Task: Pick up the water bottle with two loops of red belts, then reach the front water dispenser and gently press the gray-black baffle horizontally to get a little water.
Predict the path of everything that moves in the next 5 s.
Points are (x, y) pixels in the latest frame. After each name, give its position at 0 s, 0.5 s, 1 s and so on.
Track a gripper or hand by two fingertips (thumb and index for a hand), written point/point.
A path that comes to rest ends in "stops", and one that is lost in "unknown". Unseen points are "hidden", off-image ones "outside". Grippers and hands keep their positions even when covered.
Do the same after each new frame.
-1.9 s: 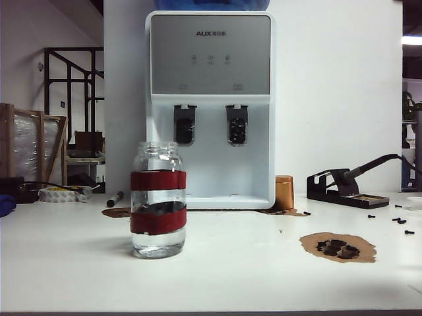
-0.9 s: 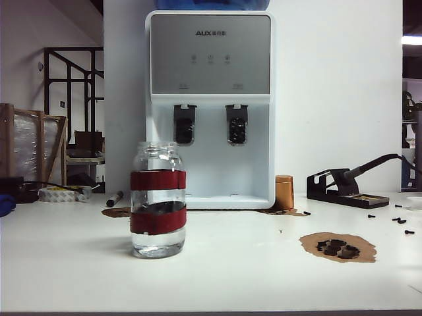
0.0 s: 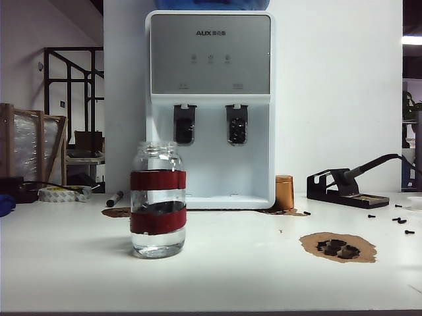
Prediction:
robot's right gripper: outside outside (276, 37)/(313, 65) (219, 133)/(260, 146) (181, 157)/(220, 170) (163, 176)/(203, 184) (151, 186)/(191, 190) (141, 205)/(182, 206) (145, 205)/(187, 205) (134, 204)/(176, 204) (136, 209)/(174, 209)

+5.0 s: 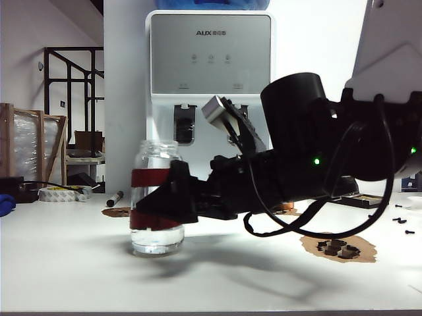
clear bottle with two red bands: (158, 197) (158, 196) (165, 189) (222, 156) (242, 150) (240, 145) (238, 144) (240, 145) (242, 144) (239, 144) (236, 144)
robot's right gripper: (138, 209)/(173, 209) (140, 206)/(169, 206) (146, 199)/(175, 199) (209, 165)/(242, 164) (223, 147)/(254, 147) (227, 158)/(256, 158) (221, 151)/(249, 150) (233, 154)/(260, 152) (230, 151)/(256, 150) (230, 152)/(256, 150) (222, 152)/(249, 151)

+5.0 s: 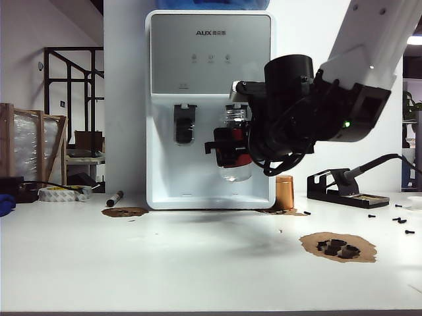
clear bottle with two red bands: (235, 144) (215, 134) (192, 144) (179, 192) (172, 195) (167, 196) stops
robot's right gripper: (222, 153)/(249, 151) (202, 142)/(232, 140) (176, 146)/(207, 153) (161, 204)/(193, 200) (155, 206)/(188, 201) (146, 210)/(189, 203) (160, 194)/(203, 189) (223, 108)/(226, 108) (279, 29)/(280, 30) (353, 46)/(354, 46) (360, 61)/(361, 62)

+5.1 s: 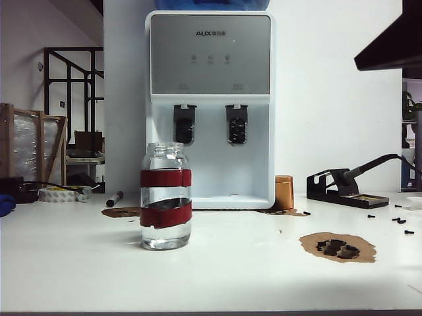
human hand with ring: outside outside outside outside outside outside outside outside (97, 145)/(187, 129) (144, 165)/(187, 161) outside
robot's right gripper: (360, 59)/(361, 60) (356, 43)/(357, 43) (351, 16)/(352, 17) stops

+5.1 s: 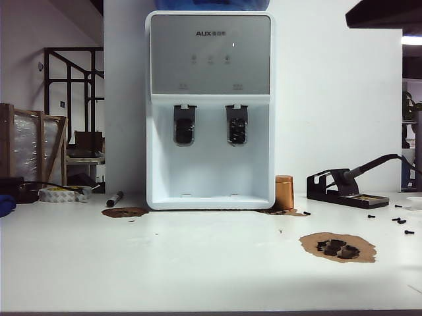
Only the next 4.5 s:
human hand with ring: outside (55, 115)/(58, 121) outside outside outside outside outside outside (82, 159)/(86, 166) outside

